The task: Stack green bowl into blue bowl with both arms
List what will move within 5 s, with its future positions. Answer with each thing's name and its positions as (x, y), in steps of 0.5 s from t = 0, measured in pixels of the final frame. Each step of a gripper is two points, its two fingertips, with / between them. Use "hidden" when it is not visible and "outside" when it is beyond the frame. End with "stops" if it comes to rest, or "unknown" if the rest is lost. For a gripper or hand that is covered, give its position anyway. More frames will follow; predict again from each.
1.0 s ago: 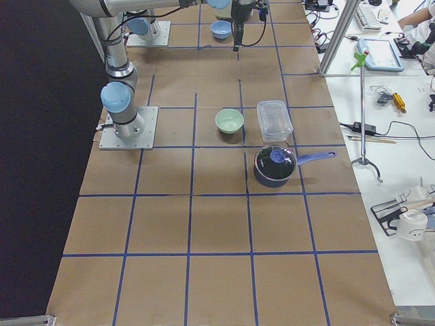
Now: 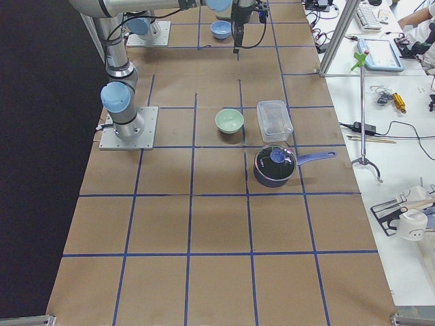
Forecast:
green bowl: (230, 121) (230, 121) (230, 121) (230, 121) (230, 121) (230, 121) (230, 121) (230, 120) (230, 117) (234, 103) (239, 85)
blue bowl: (221, 29) hidden hidden hidden (221, 29) (226, 33) (235, 40) (241, 50) (241, 62) (240, 66) (240, 67)
left gripper: (235, 54)/(237, 51) (239, 76)/(241, 73) (242, 98)/(246, 95) (234, 113)/(237, 110) (225, 128)/(228, 124) (221, 135)/(224, 131) (223, 134)/(225, 131) (226, 131)/(227, 129) (230, 127)/(231, 125) (234, 113)/(235, 111) (239, 95)/(240, 93)
right gripper: outside outside outside outside (222, 37)/(224, 34) (226, 41)/(228, 38) (235, 48)/(236, 46) (239, 58)/(239, 56) (237, 69)/(238, 67) outside outside

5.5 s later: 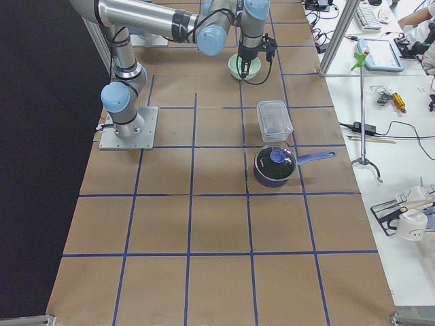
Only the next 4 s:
green bowl: (244, 67) (244, 52) (242, 51) (241, 60) (240, 64) stops
left gripper: (244, 77)/(245, 75) (241, 60)/(241, 58) (238, 59)/(239, 57) (237, 67)/(238, 65) (239, 69)/(240, 66) (241, 66)/(242, 63) (238, 64)/(240, 61) (234, 62)/(236, 59) (231, 60)/(233, 57)

